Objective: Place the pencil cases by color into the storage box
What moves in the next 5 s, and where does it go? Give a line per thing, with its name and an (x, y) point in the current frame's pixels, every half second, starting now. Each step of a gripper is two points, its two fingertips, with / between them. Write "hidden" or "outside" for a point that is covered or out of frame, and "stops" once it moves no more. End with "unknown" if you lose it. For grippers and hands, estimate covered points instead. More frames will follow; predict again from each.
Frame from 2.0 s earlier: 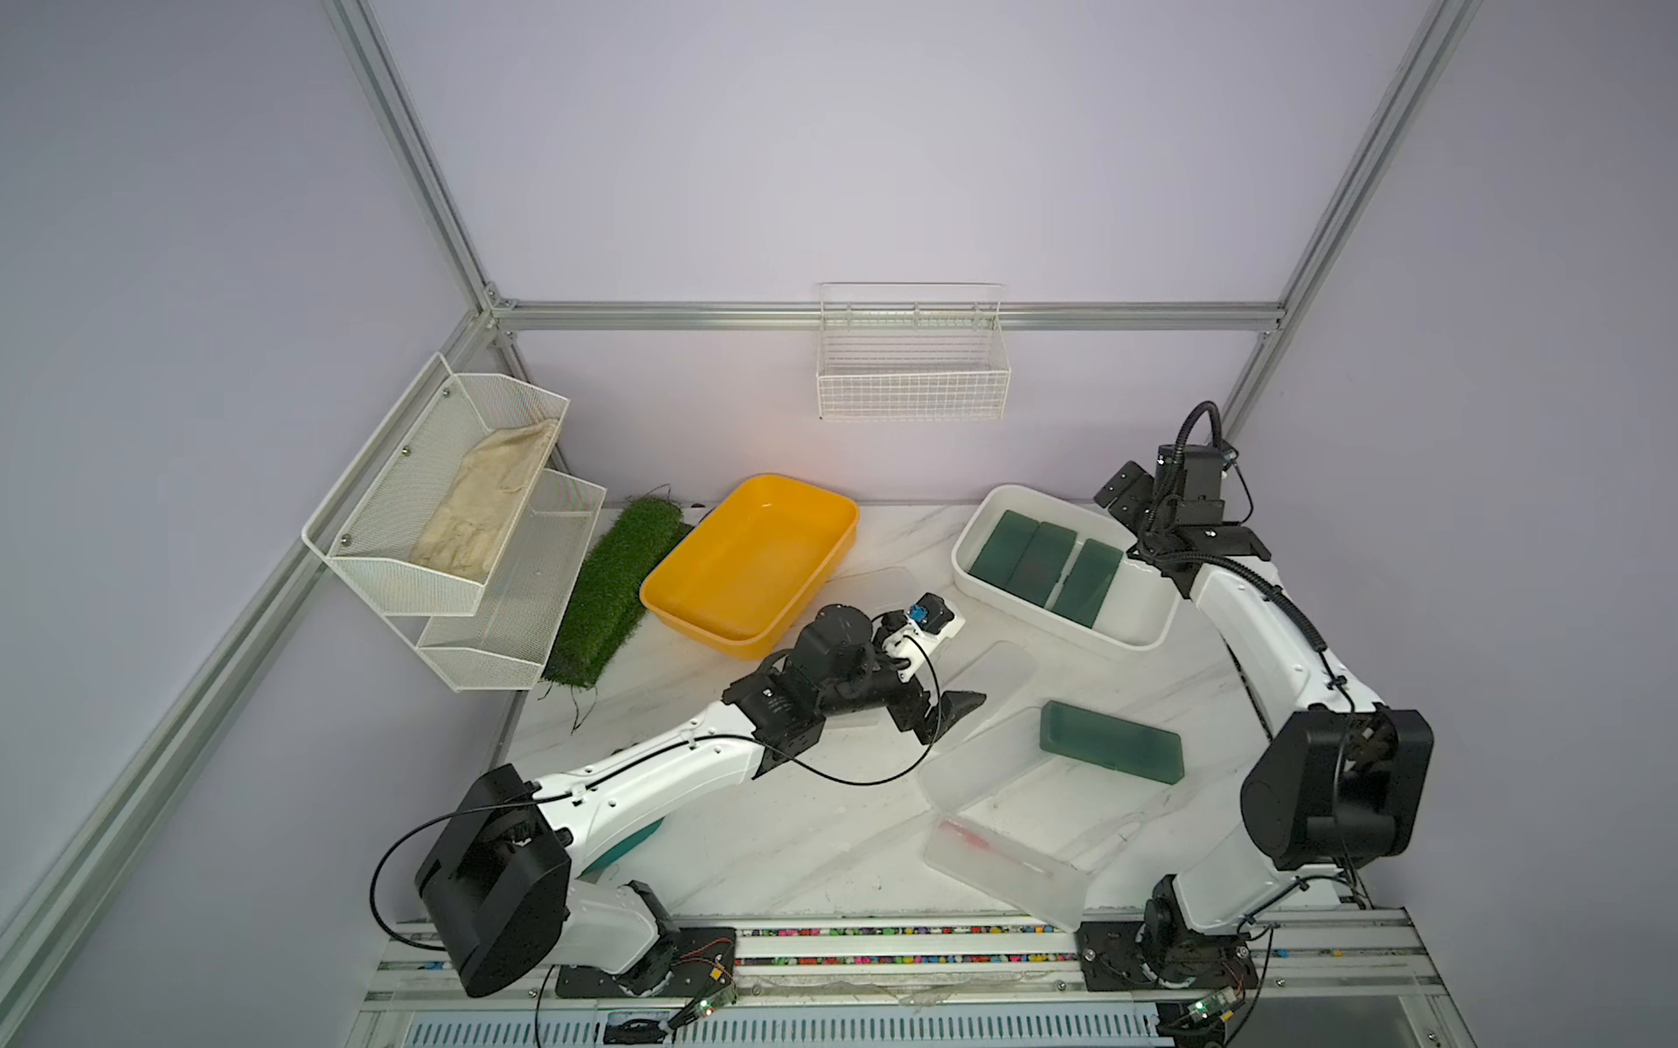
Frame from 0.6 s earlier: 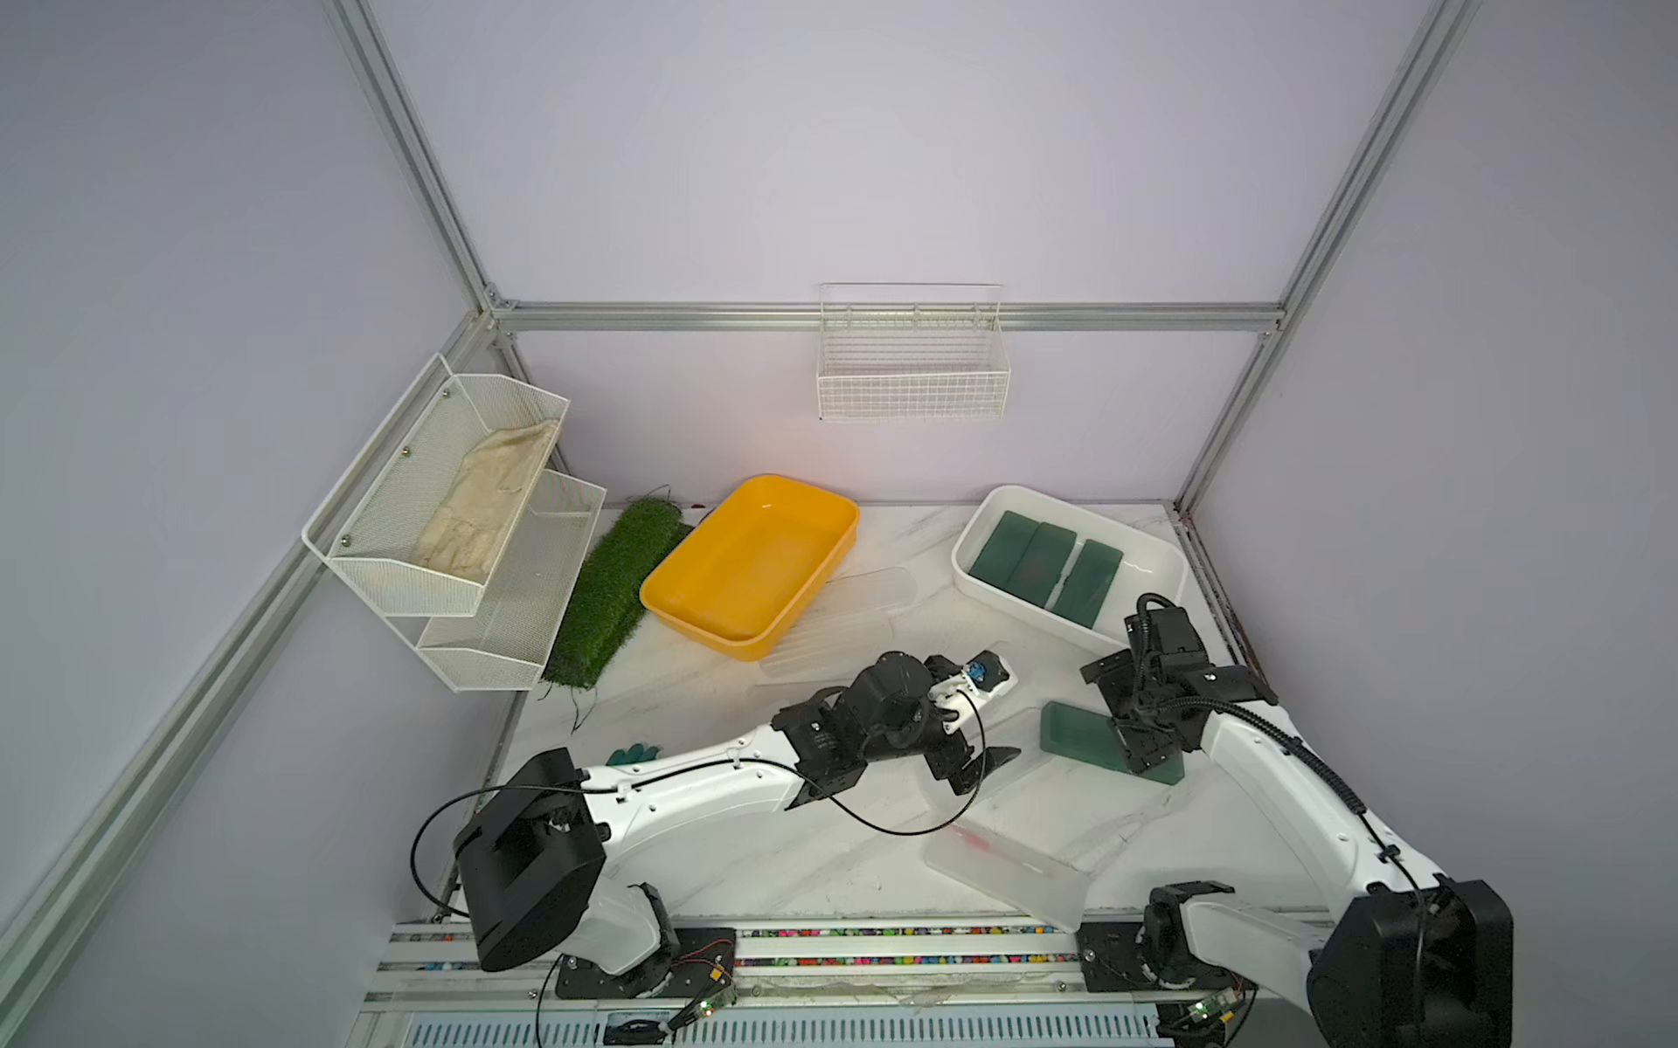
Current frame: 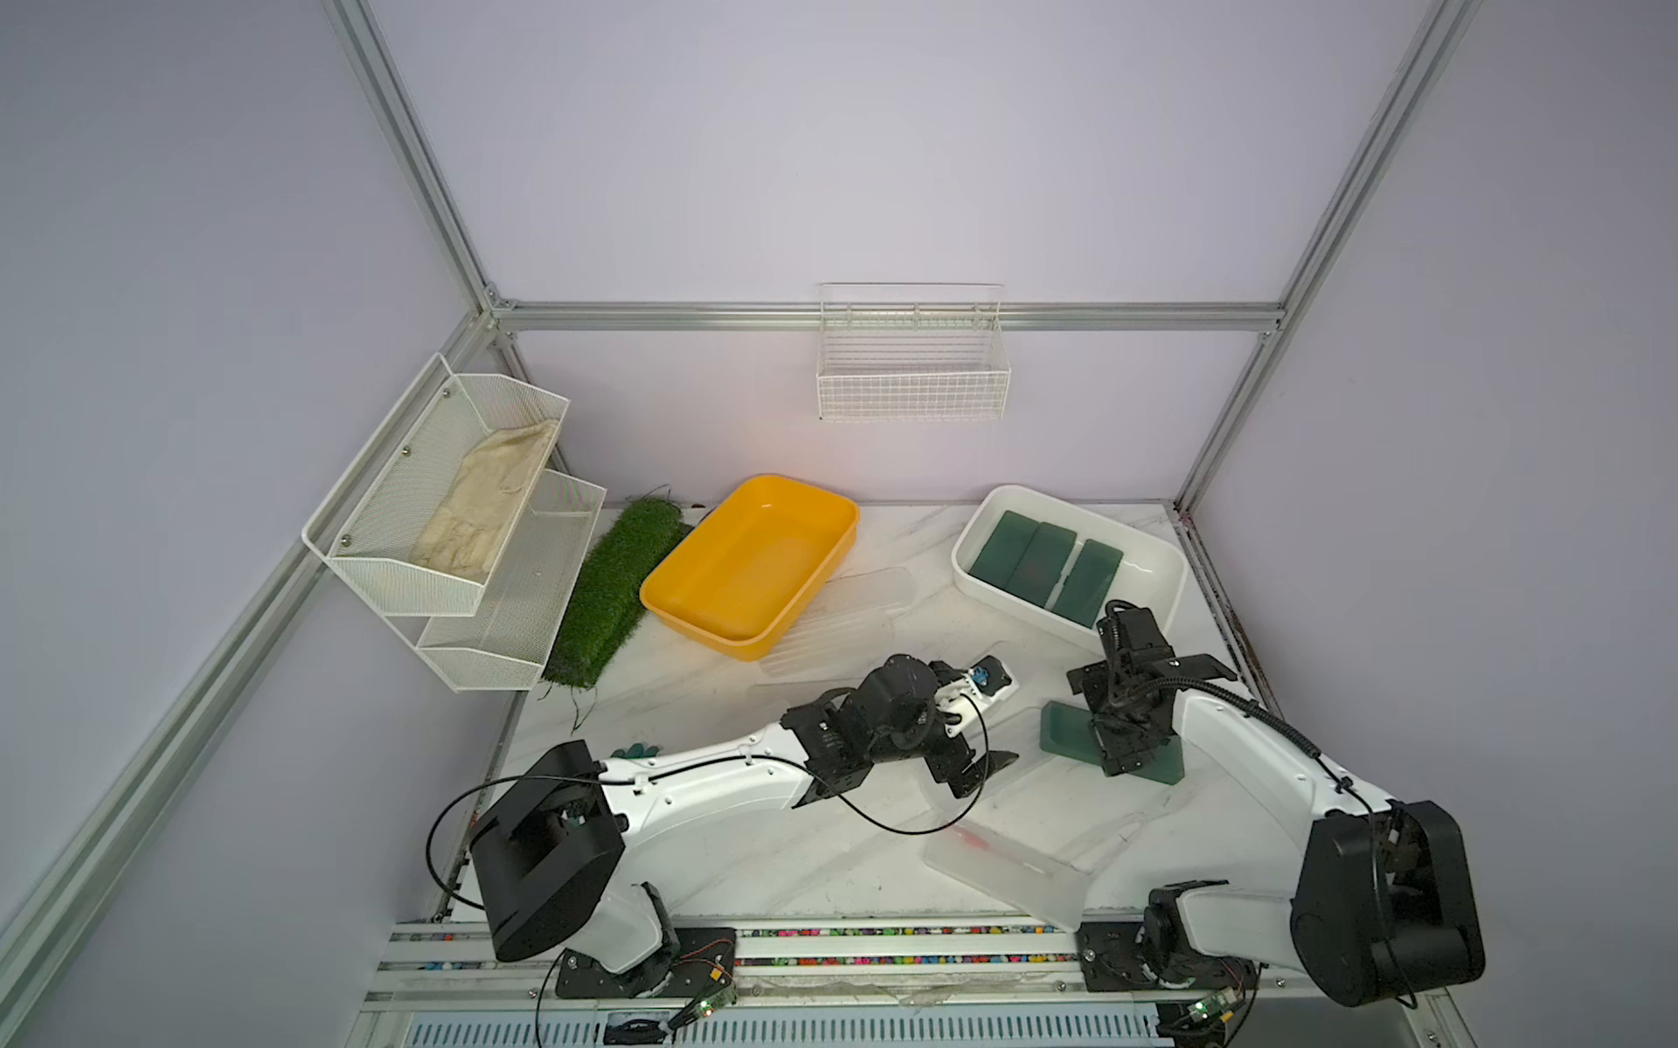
dark green pencil case: (1112, 741) (1113, 740) (1114, 739) (1117, 739) (1123, 729) (1135, 726) (1135, 659) (1125, 604) (1110, 582) stops
robot's right gripper: (1081, 694)/(1104, 758) (1076, 705)/(1094, 769) (1083, 699)/(1098, 762) (1079, 708)/(1093, 764) (1083, 713)/(1093, 759) (1104, 707)/(1115, 755) (1131, 643)/(1149, 691) (1113, 575)/(1146, 610) (1096, 568)/(1137, 585) (1107, 582)/(1149, 597) (1103, 599)/(1145, 615)

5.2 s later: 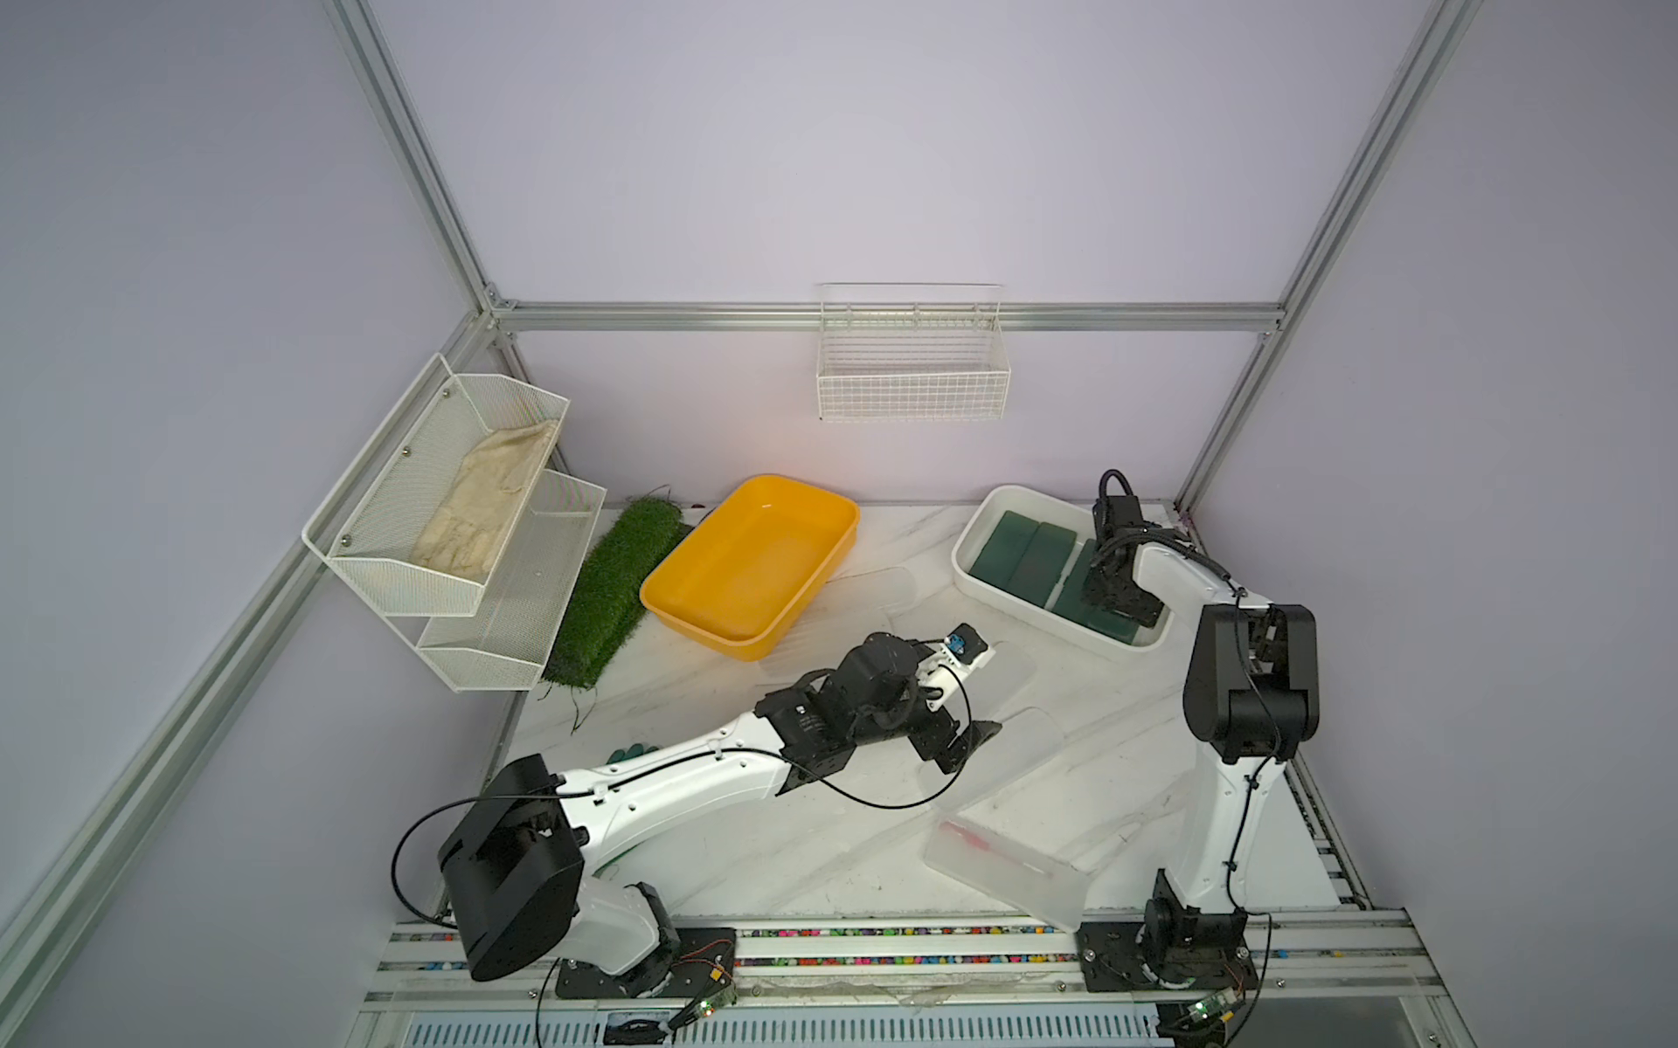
robot's left gripper: (953, 666)/(998, 728) (954, 659)/(999, 721) (953, 659)/(999, 721) (950, 657)/(997, 718) (949, 655)/(995, 716) (973, 657)/(1013, 722) (966, 607)/(1006, 661) (948, 568)/(987, 610) stops
robot's right gripper: (1103, 600)/(1144, 616) (1099, 602)/(1140, 618) (1086, 603)/(1126, 619) (1070, 596)/(1108, 613) (1097, 602)/(1136, 620) (1110, 602)/(1150, 620) (1105, 597)/(1143, 615) (1105, 594)/(1146, 611) (1110, 589)/(1158, 608) (1113, 587)/(1164, 602) (1098, 586)/(1149, 601)

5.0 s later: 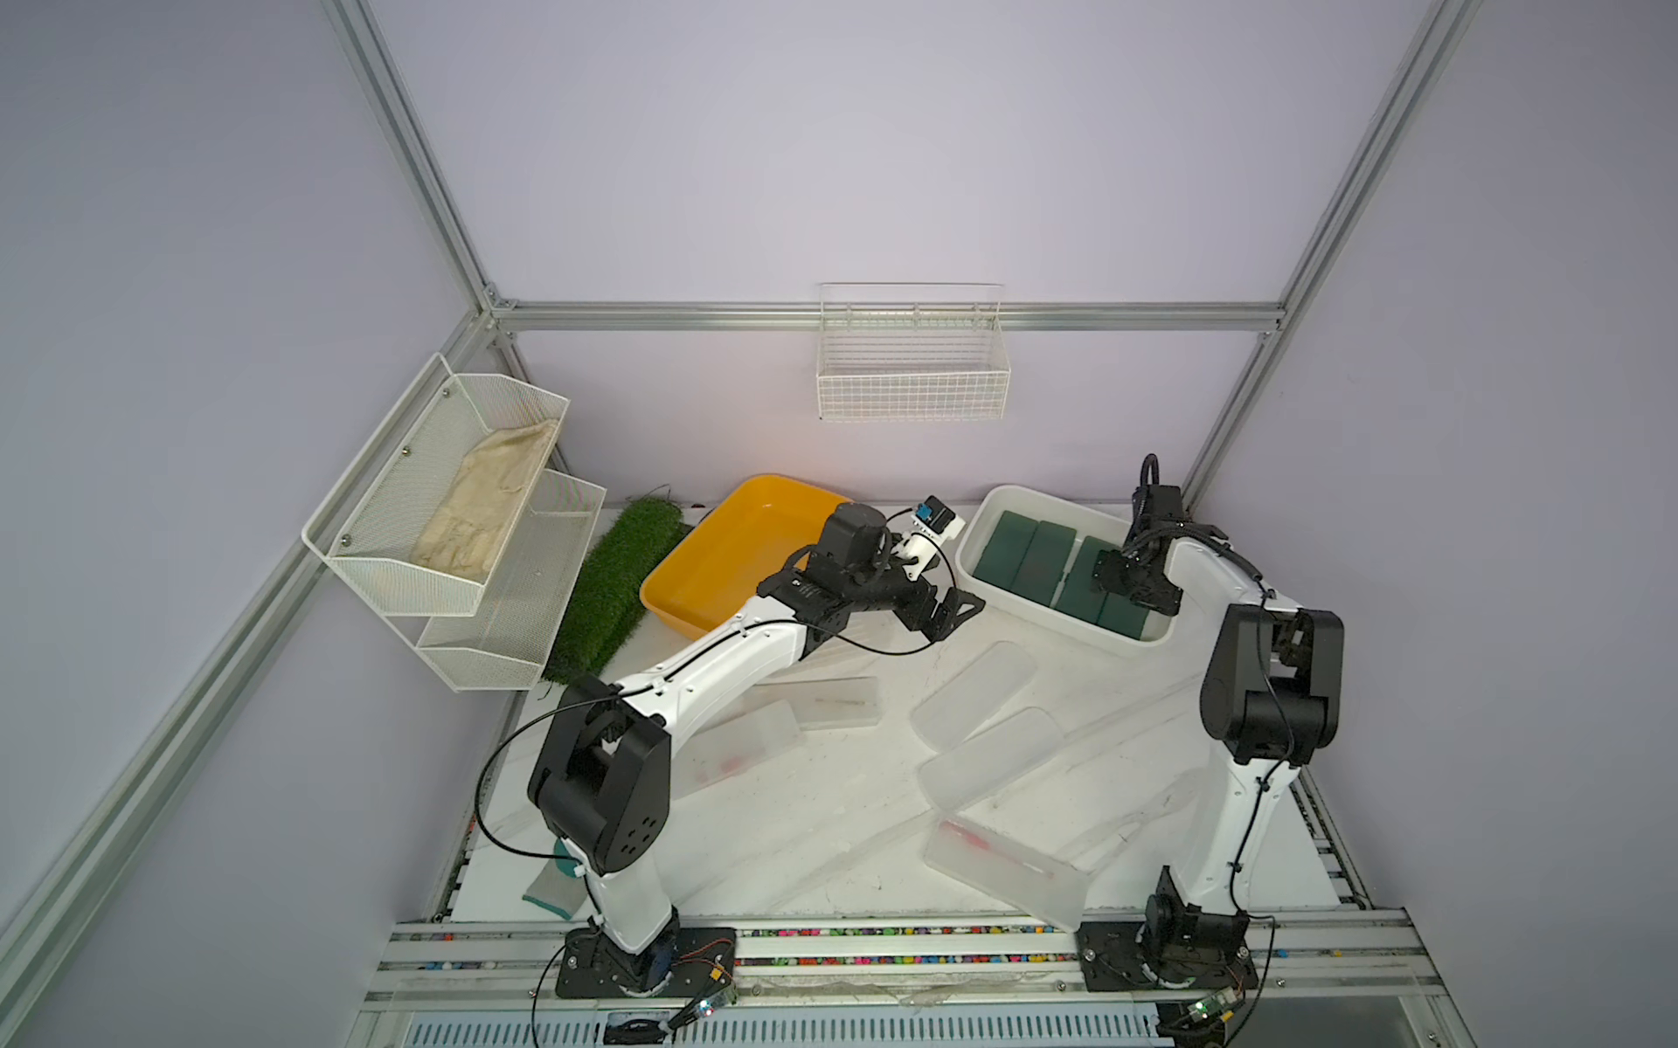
yellow storage box: (750, 563) (750, 563) (750, 563) (750, 563) (750, 563) (750, 563) (744, 561) (727, 561) (713, 566) (713, 563) (733, 563)
robot's left gripper: (940, 562)/(983, 605) (881, 577)/(935, 605) (788, 582)/(848, 600) (758, 577)/(814, 596) (756, 584)/(804, 602) (776, 595)/(802, 605) (788, 598)/(794, 601) (775, 584)/(780, 587) (767, 603)/(772, 605) (768, 602)/(773, 605) (787, 607)/(792, 610)
robot's right gripper: (1098, 586)/(1149, 601) (998, 547)/(1046, 557) (973, 591)/(1018, 598) (953, 612)/(996, 614) (932, 646)/(975, 642) (913, 683)/(957, 668) (914, 671)/(958, 657) stops

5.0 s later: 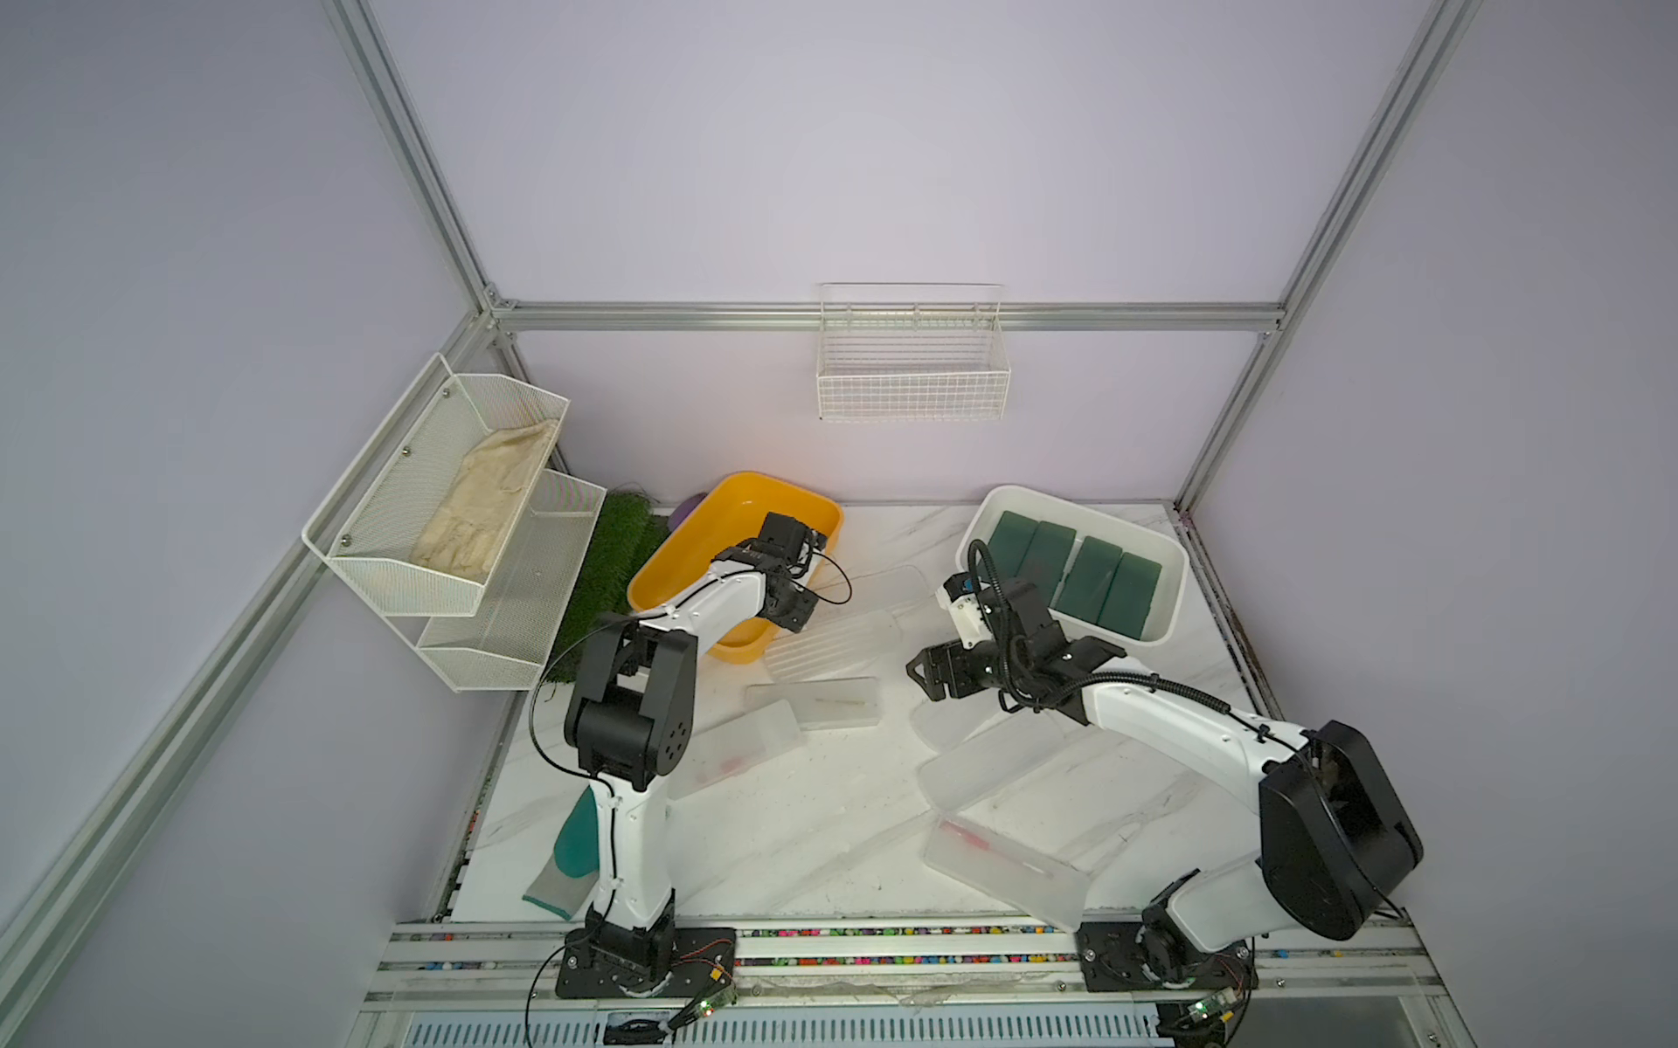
yellow storage box: (734, 563) (779, 582) stops
translucent pencil case with pink contents: (731, 749) (734, 755) (737, 770) (737, 770) (737, 770) (737, 770) (734, 773) (732, 775) (736, 771) (743, 743) (774, 673)
translucent pencil case: (834, 650) (863, 668) stops
robot's left gripper: (790, 608)/(795, 611) (821, 632)/(831, 640) (783, 583)/(832, 599) (747, 595)/(809, 591) (723, 610)/(784, 595) (722, 604)/(783, 587) (724, 603)/(784, 586) (722, 603)/(783, 586) (726, 601)/(785, 584) (726, 585)/(785, 568) (726, 561)/(784, 539)
robot's right gripper: (908, 670)/(952, 656) (911, 666)/(956, 653) (911, 671)/(956, 650) (840, 732)/(869, 683) (779, 811)/(790, 746) (763, 806)/(770, 742) (757, 807)/(761, 746) (755, 804)/(756, 756) (758, 800)/(762, 753) (761, 775)/(769, 728) (792, 706)/(809, 666)

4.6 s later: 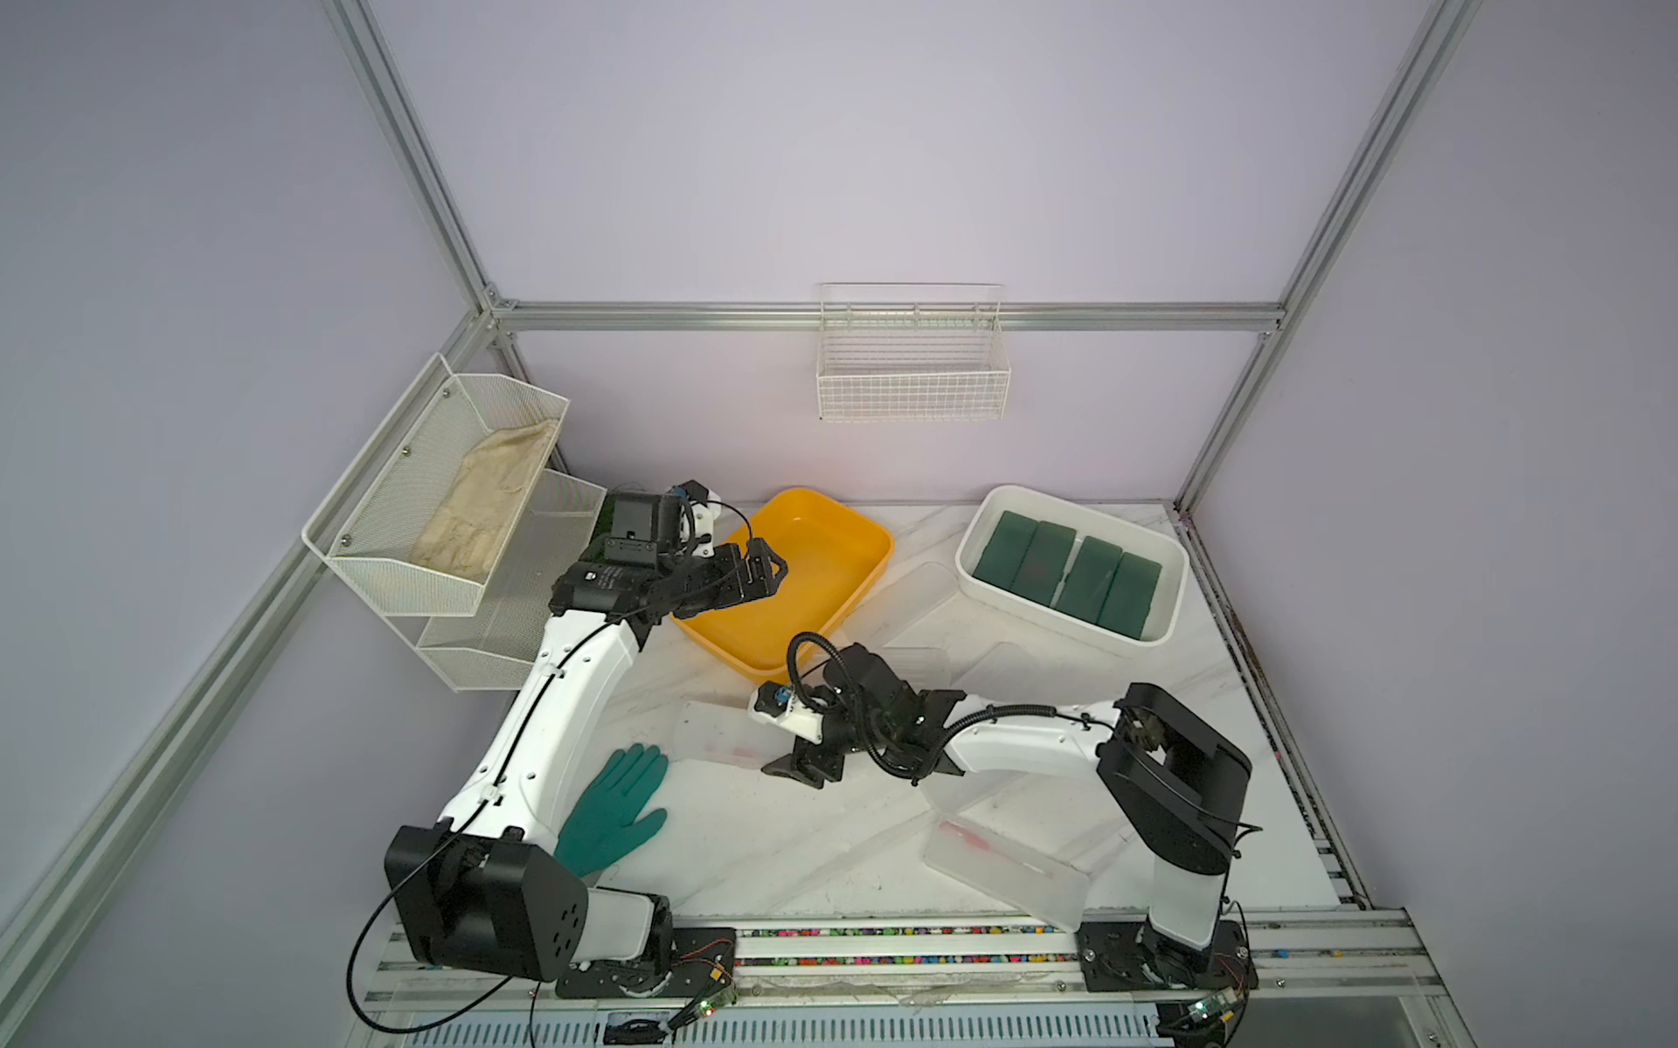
translucent pencil case with pink contents: (745, 739) (779, 663) (766, 612) (753, 595) (744, 596) (740, 604) (732, 622) (735, 629) stops
robot's left gripper: (727, 585)/(785, 567) (725, 559)/(782, 536) (708, 529)/(762, 497) (703, 528)/(755, 493) (699, 522)/(750, 486) (695, 524)/(746, 488) (690, 523)/(740, 486) (687, 521)/(737, 484) (682, 520)/(731, 482) (679, 527)/(730, 491) (690, 593)/(742, 559)
robot's right gripper: (765, 768)/(774, 721) (794, 695)/(813, 656) (775, 649)/(800, 616) (759, 624)/(786, 595) (746, 629)/(772, 603) (741, 634)/(770, 608) (730, 644)/(759, 617) (731, 645)/(759, 618) (722, 654)/(755, 618) (742, 602)/(779, 562) (825, 672)/(856, 622)

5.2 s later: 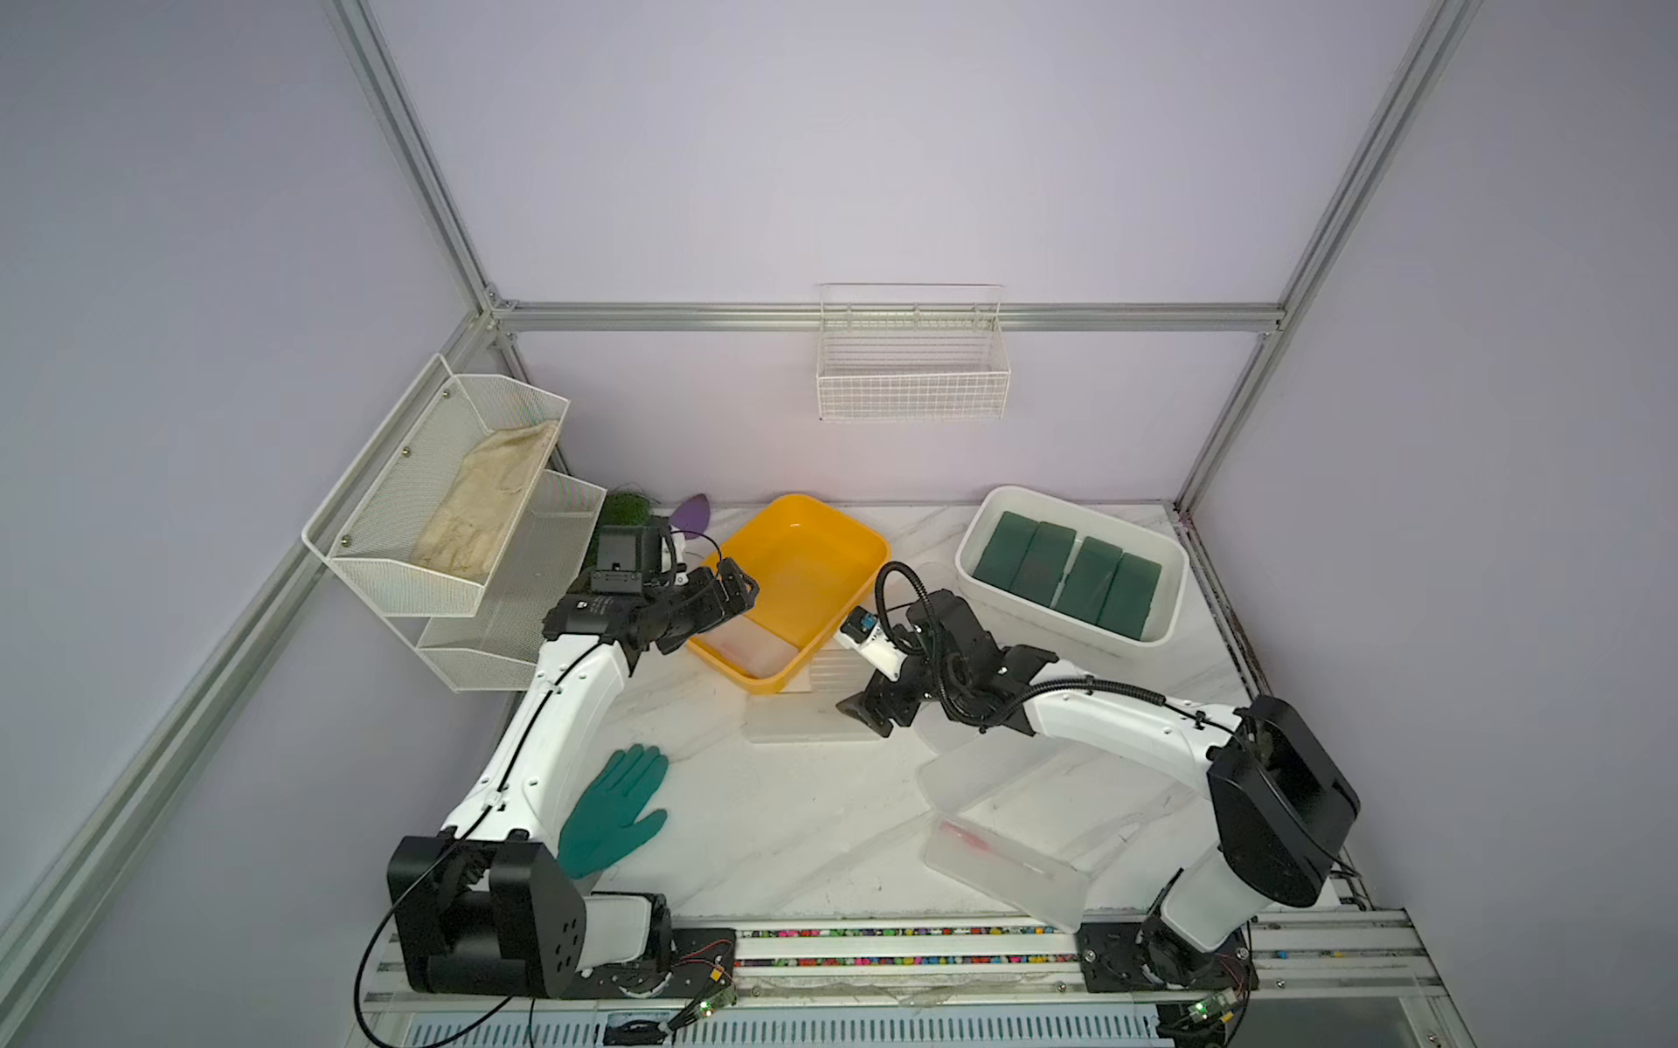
robot's left gripper: (702, 618)/(756, 586) (709, 647)/(763, 616) (713, 653)/(765, 620) (711, 652)/(764, 620) (709, 651)/(763, 620) (708, 651)/(762, 619) (708, 649)/(761, 618) (708, 649)/(761, 618) (708, 649)/(761, 618) (708, 647)/(761, 616) (696, 597)/(753, 568)
robot's right gripper: (840, 706)/(866, 657) (843, 728)/(862, 678) (838, 742)/(853, 694) (833, 738)/(847, 690) (827, 738)/(838, 691) (815, 768)/(824, 718) (814, 772)/(825, 725) (807, 764)/(818, 720) (808, 768)/(818, 725) (807, 765)/(815, 720) (799, 750)/(808, 704)

